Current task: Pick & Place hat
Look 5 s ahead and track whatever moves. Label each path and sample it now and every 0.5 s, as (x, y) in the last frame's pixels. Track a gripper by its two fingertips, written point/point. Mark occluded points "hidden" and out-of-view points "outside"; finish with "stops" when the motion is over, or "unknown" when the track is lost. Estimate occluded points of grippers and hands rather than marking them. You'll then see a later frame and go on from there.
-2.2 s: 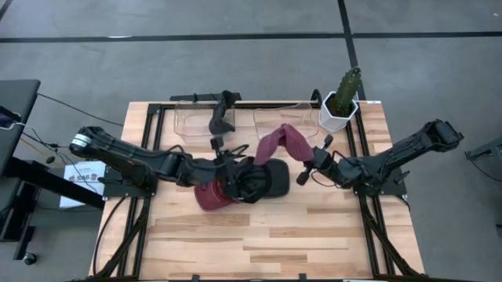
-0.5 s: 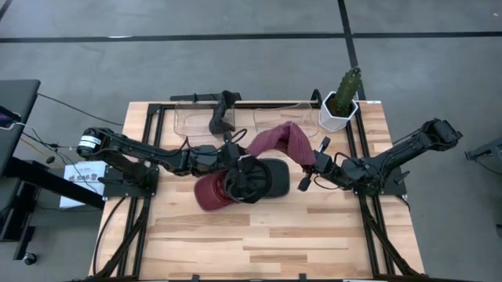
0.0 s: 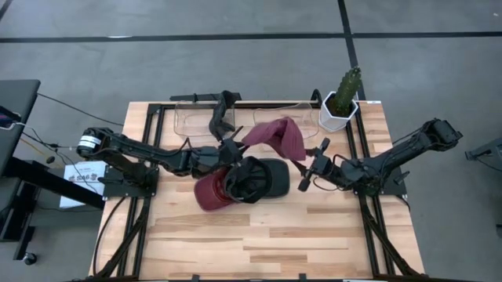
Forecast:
soft maroon cap: (278, 137) (274, 136) (267, 134) (263, 141) (264, 143) (263, 146) stops
robot's left gripper: (252, 142)/(252, 142) (241, 139)/(241, 139) (234, 137)/(234, 137) (231, 143)/(232, 144) (232, 145)/(233, 145) (233, 147)/(234, 148) (233, 147)/(234, 148) (234, 154)/(235, 155) stops
robot's right gripper: (288, 156)/(292, 148) (291, 151)/(298, 141) (291, 152)/(298, 143) (291, 151)/(296, 143) (278, 148)/(281, 136) (269, 149)/(270, 138) (276, 139)/(278, 128) (275, 131)/(277, 123) (273, 132)/(273, 129) (273, 133)/(273, 132) (275, 133)/(275, 133)

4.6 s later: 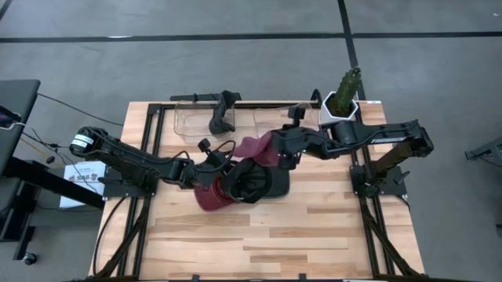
soft maroon cap: (261, 148) (261, 148) (274, 150) (279, 147) (286, 137) (291, 119) (292, 132) (303, 178) (313, 173) (308, 161) (302, 141)
robot's left gripper: (235, 151)/(235, 152) (235, 152)/(235, 152) (238, 157)/(241, 163) (239, 160)/(242, 168) stops
robot's right gripper: (272, 133)/(272, 132) (275, 133)/(275, 133) (276, 133)/(276, 133) (286, 135)/(286, 135) (295, 121)/(295, 121) (300, 99)/(300, 99) (291, 107)/(291, 107) (307, 159)/(307, 159) (310, 158)/(310, 158) (308, 141)/(308, 141) (300, 120)/(300, 120)

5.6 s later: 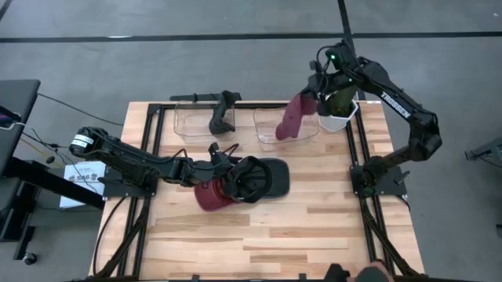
soft maroon cap: (296, 116) (295, 115) (294, 117) (296, 128) (297, 137) (298, 141) (300, 144) (300, 136) (296, 123) (300, 119) (300, 121)
robot's right gripper: (298, 97)/(298, 97) (298, 100)/(298, 100) (300, 102)/(300, 102) (301, 122)/(301, 122) (307, 126)/(307, 126) (289, 100)/(289, 100) (302, 125)/(302, 125) (302, 119)/(302, 119) (299, 105)/(299, 105) (304, 101)/(304, 101) (306, 106)/(306, 106)

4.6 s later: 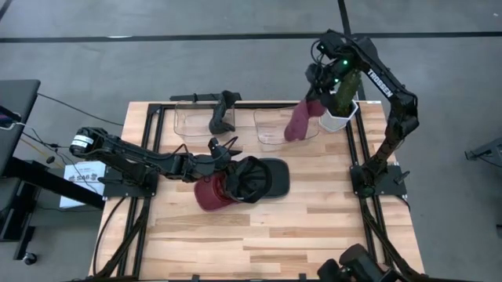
soft maroon cap: (302, 118) (300, 122) (299, 126) (293, 128) (294, 125) (295, 123) (292, 123) (291, 124) (289, 125) (293, 125) (294, 125)
robot's left gripper: (242, 152)/(246, 159) (242, 152)/(246, 159) (242, 152)/(246, 159) (243, 151)/(247, 158) (249, 145)/(252, 151) (252, 151)/(255, 158) stops
robot's right gripper: (305, 102)/(305, 102) (304, 108)/(304, 108) (301, 114)/(301, 114) (294, 119)/(294, 119) (295, 111)/(295, 111) (296, 111)/(296, 111) (291, 108)/(291, 108) (290, 110)/(290, 109) (295, 110)/(296, 104) (305, 101)/(306, 93) (311, 94)/(312, 86)

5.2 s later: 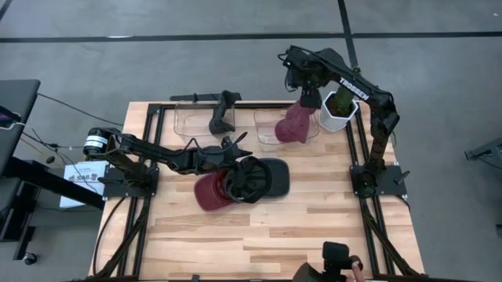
soft maroon cap: (295, 125) (295, 125) (295, 125) (295, 124) (295, 124) (295, 124) (299, 120) (302, 118) stops
robot's right gripper: (309, 90)/(311, 81) (290, 106)/(292, 101) (304, 112)/(308, 108) (302, 124)/(309, 120) (304, 113)/(312, 110) (298, 112)/(306, 109) (302, 105)/(302, 105) (307, 99)/(307, 99) (312, 104)/(312, 104) (313, 108)/(314, 107) (309, 114)/(313, 109)

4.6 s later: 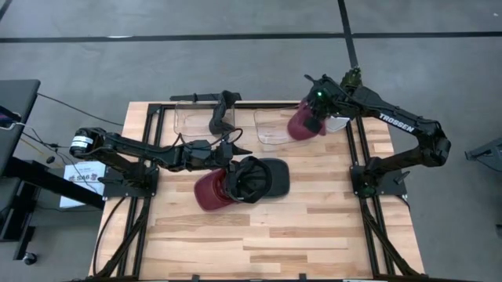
robot's left gripper: (252, 153)/(254, 161) (252, 153)/(254, 161) (252, 155)/(253, 163) (245, 180)/(244, 189) (245, 188)/(244, 197) stops
robot's right gripper: (312, 110)/(313, 108) (309, 114)/(313, 108) (312, 106)/(319, 97) (306, 152)/(308, 144) (288, 173)/(291, 167) (287, 168)/(290, 164) (282, 169)/(285, 164) (278, 190)/(279, 184) (280, 201)/(280, 194) (281, 203)/(281, 194) (280, 196)/(281, 189)

